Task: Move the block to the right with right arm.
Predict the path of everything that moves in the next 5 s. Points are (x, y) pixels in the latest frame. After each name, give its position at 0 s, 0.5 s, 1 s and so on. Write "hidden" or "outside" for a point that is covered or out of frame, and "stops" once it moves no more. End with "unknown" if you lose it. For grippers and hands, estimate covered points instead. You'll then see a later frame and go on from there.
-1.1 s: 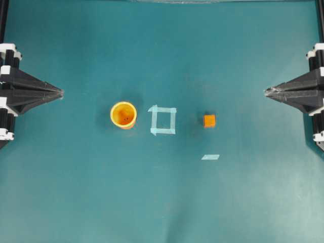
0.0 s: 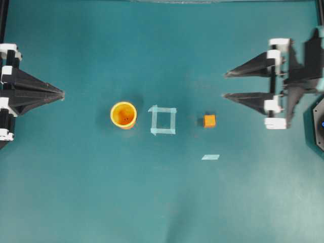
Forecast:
small orange block: (210, 121) (210, 121) (210, 121) (210, 120) (210, 119) (217, 115) (237, 109) (276, 107) (301, 108) (318, 108) (322, 108)
robot's right gripper: (236, 85) (204, 98) (210, 120) (216, 122) (214, 122) (218, 114) (242, 109) (282, 107) (309, 107) outside outside

